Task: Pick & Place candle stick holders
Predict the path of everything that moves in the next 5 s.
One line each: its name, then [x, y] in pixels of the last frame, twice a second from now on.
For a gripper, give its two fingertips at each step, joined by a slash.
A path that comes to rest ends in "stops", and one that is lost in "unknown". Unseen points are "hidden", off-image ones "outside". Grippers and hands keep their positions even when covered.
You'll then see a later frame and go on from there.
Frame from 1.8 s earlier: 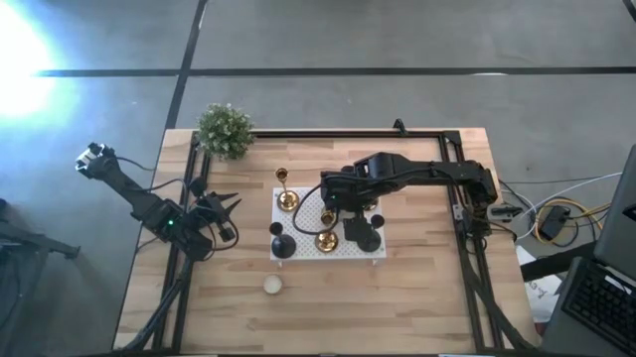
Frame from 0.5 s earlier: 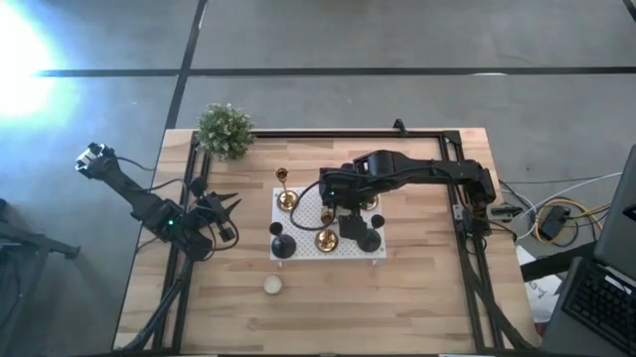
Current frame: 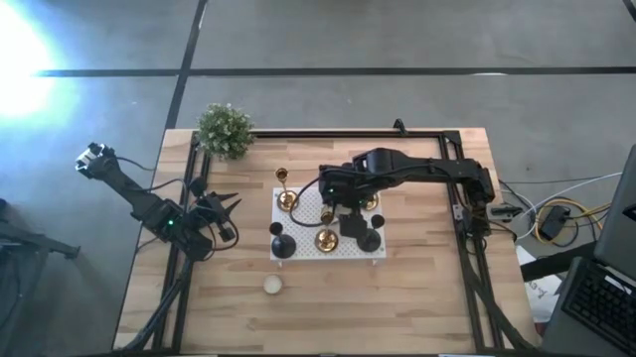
robot's right gripper: [342, 220]/[342, 201] [344, 222]/[344, 203] [346, 221]/[346, 202] [350, 223]/[349, 204] [349, 224]/[347, 205] [349, 227]/[347, 208] [349, 228]/[347, 209] [349, 231]/[348, 212] stops

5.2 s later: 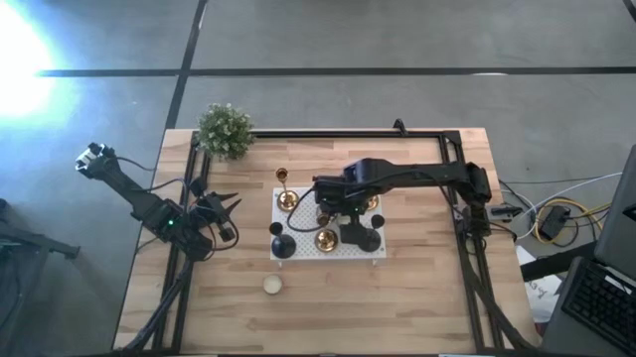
robot's right gripper: [345, 231]/[344, 210] [343, 226]/[342, 206] [342, 219]/[340, 199] [343, 206]/[342, 188] [340, 191]/[340, 175] [403, 165]/[404, 163] [430, 182]/[430, 182] [419, 222]/[419, 222] [403, 223]/[403, 223] [398, 205]/[398, 205] [399, 205]/[399, 205]

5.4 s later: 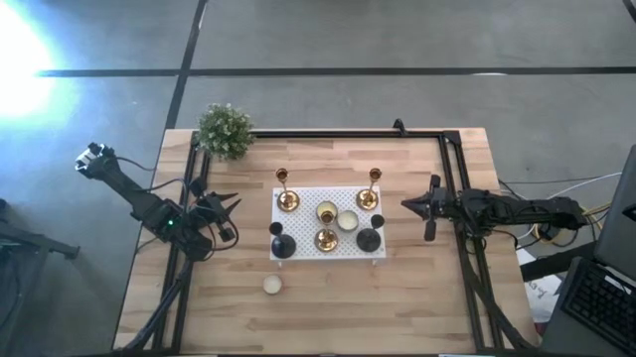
robot's left gripper: [238, 194]/[241, 199] [238, 194]/[241, 199] [238, 194]/[241, 199] [239, 194]/[242, 199] [243, 211]/[244, 217] [248, 254]/[247, 260] [244, 284]/[243, 291] [248, 285]/[247, 296] [252, 276]/[246, 297] [268, 279]/[256, 294] [274, 283]/[260, 294]

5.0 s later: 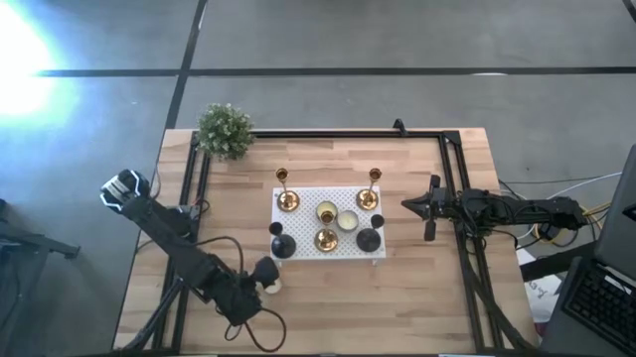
robot's left gripper: [275, 283]/[261, 294] [284, 281]/[270, 290] [283, 279]/[265, 294] [281, 282]/[258, 296] [282, 282]/[259, 291] [285, 281]/[262, 289] [284, 282]/[260, 290] [286, 284]/[263, 293] [289, 286]/[273, 298] [285, 284]/[271, 299] [281, 288]/[270, 306]

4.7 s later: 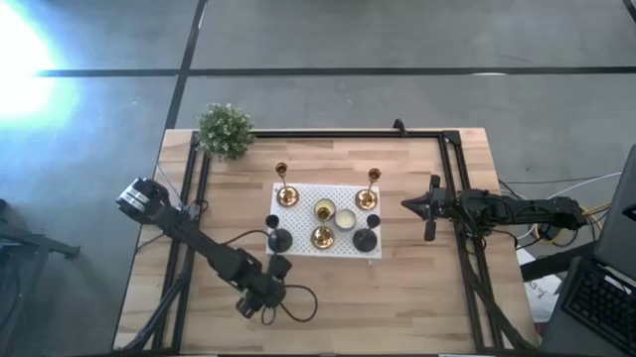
cream candle in pink tin: hidden hidden hidden hidden [225, 243] [236, 207] [265, 192] [280, 196] [290, 198] [294, 200] [298, 202]
robot's left gripper: [284, 284]/[270, 302] [280, 288]/[269, 307] [259, 287]/[250, 308] [240, 277]/[236, 299] [233, 236]/[234, 257] [244, 196]/[245, 220] [274, 181]/[273, 205] [290, 183]/[285, 207] [297, 184]/[291, 207] [303, 188]/[296, 211] [304, 191]/[297, 213]

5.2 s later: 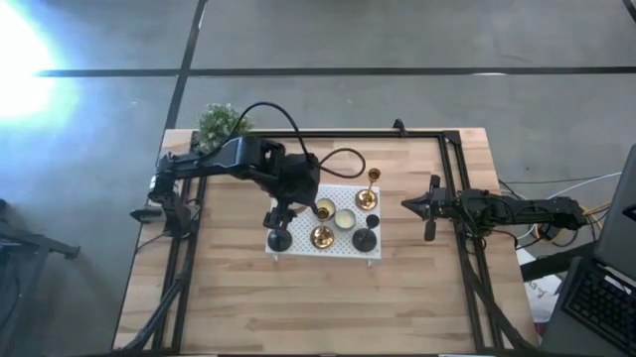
cream candle in pink tin: [300, 203] [303, 204] [305, 205] [308, 206] stops
robot's left gripper: [303, 193]/[296, 214] [308, 193]/[301, 215] [311, 193]/[304, 215] [313, 195]/[307, 217] [313, 195]/[307, 216] [312, 198]/[306, 219] [309, 196]/[303, 216] [314, 190]/[310, 212] [313, 190]/[309, 211] [310, 195]/[306, 215] [308, 198]/[304, 218]

